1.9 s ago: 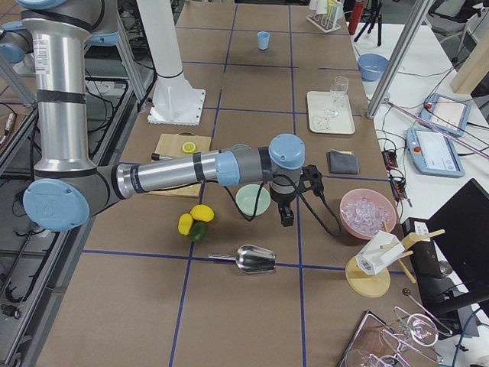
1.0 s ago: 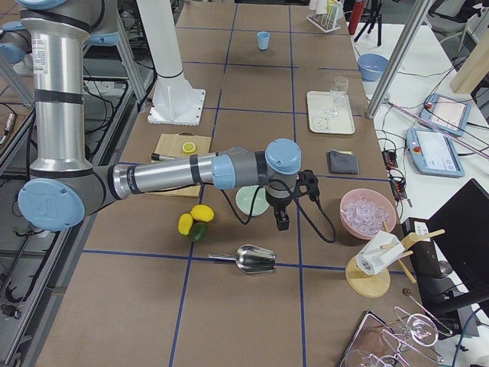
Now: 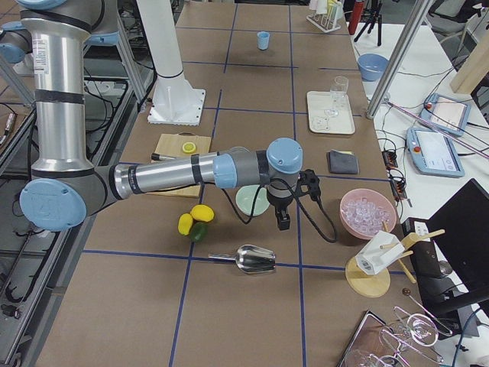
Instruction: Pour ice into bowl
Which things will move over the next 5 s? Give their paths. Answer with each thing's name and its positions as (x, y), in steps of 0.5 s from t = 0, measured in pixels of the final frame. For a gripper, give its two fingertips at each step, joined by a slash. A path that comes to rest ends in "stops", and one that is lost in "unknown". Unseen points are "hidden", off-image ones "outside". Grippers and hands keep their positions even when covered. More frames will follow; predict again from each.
pale green bowl: (253, 200) (253, 200) (253, 200) (253, 200) (253, 200) (253, 200) (253, 200) (258, 179) (265, 149) (263, 118) (260, 92)
robot's left gripper: outside outside outside outside outside/(276, 1) outside/(277, 0) outside/(277, 0) outside/(278, 0) outside/(279, 4) (285, 7)/(279, 11) (284, 9)/(279, 14)
robot's right gripper: (275, 200)/(281, 225) (271, 203)/(276, 228) (269, 203)/(274, 229) (264, 203)/(267, 228) (262, 194)/(263, 215) (259, 202)/(259, 221) (256, 211)/(256, 218) (258, 200)/(258, 201) (264, 159)/(263, 160) (261, 117)/(261, 118) (255, 100)/(254, 100)

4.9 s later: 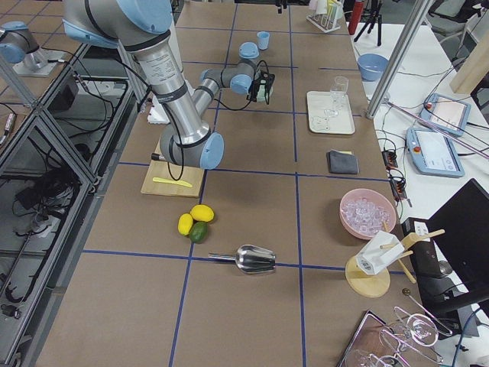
robot's left gripper: (284, 9)/(279, 13) (283, 12)/(278, 17) (279, 20)/(275, 26) (270, 21)/(265, 27) (265, 16)/(259, 22) (261, 18)/(257, 25) (257, 25)/(254, 32) (256, 31)/(254, 38) (257, 36)/(255, 44) (258, 38)/(256, 46) (262, 38)/(261, 46)
robot's right gripper: (255, 101)/(255, 101) (255, 99)/(254, 100) (259, 91)/(254, 100) (263, 86)/(257, 100) (268, 83)/(262, 98) (274, 81)/(268, 97) stops

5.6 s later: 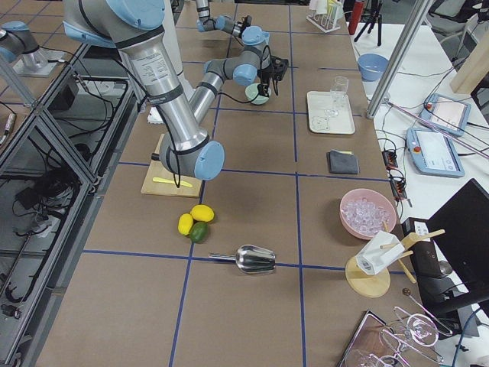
light blue cup: (263, 41) (266, 44) (268, 47) (271, 50) hidden hidden hidden hidden (259, 68) (259, 64) (258, 59)
robot's left gripper: (265, 38)/(264, 46) (266, 40)/(265, 46) (270, 41)/(268, 48) (276, 52)/(272, 59) (279, 57)/(274, 67) (279, 64)/(273, 75) (273, 67)/(268, 76) (271, 64)/(268, 70) (265, 67)/(264, 71) (265, 63)/(263, 67) (266, 52)/(264, 61)
robot's right gripper: (274, 80)/(267, 96) (274, 80)/(267, 96) (274, 78)/(267, 94) (278, 82)/(270, 99) (281, 96)/(274, 113) (283, 106)/(275, 123) (284, 114)/(276, 130) (285, 123)/(276, 139) (286, 131)/(275, 147) stops

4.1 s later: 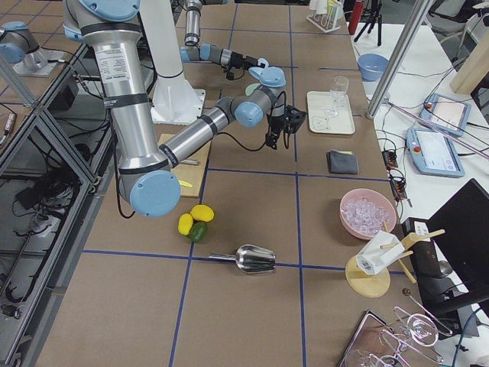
light blue cup: (259, 68) (259, 63) (258, 58) (258, 56) (258, 57) (257, 59) (258, 57) (263, 51) (267, 46) (269, 40) (269, 37)
robot's left gripper: (265, 67)/(264, 70) (265, 60)/(264, 65) (266, 51)/(264, 61) (266, 51)/(263, 63) (266, 53)/(262, 66) (265, 57)/(261, 69) (264, 59)/(259, 70) (270, 53)/(265, 63) (273, 45)/(268, 54) (273, 39)/(270, 46) (273, 36)/(272, 43)

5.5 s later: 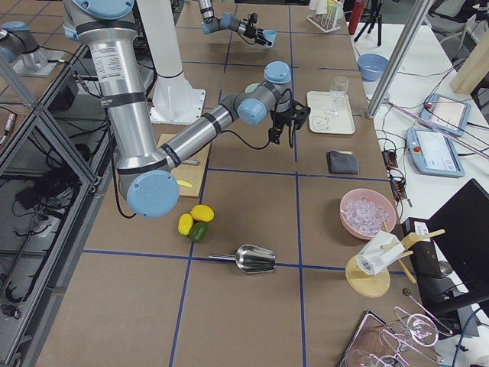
robot's left gripper: (271, 39)/(271, 44) (269, 41)/(269, 46) (267, 43)/(267, 48) (267, 43)/(266, 49) (266, 42)/(265, 49) (261, 38)/(259, 45) (255, 38)/(251, 45) (251, 34)/(245, 41) (253, 29)/(245, 36) (260, 19)/(251, 27) (261, 18)/(253, 25)
robot's right gripper: (288, 127)/(277, 143) (289, 125)/(278, 141) (288, 124)/(278, 140) (288, 124)/(278, 140) (288, 124)/(278, 140) (288, 124)/(278, 140) (288, 124)/(278, 140) (288, 121)/(277, 137) (277, 106)/(269, 121) (262, 95)/(255, 109) (259, 91)/(252, 104)

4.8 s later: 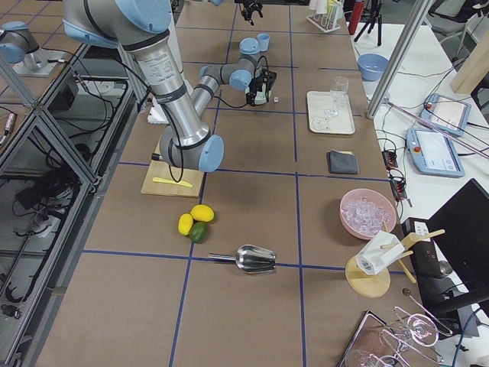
pale green bowl: (258, 93) (258, 93) (258, 93) (258, 97) (258, 110) (258, 125) (261, 145) (263, 165) (264, 179) stops
robot's right gripper: (259, 92)/(253, 105) (258, 94)/(252, 106) (256, 98)/(251, 108) (254, 101)/(254, 102) (253, 105)/(253, 106) (257, 143)/(256, 144) (260, 179)/(260, 180) (259, 185)/(259, 186) (261, 188)/(261, 189) (261, 189)/(261, 191) (263, 182)/(262, 193)

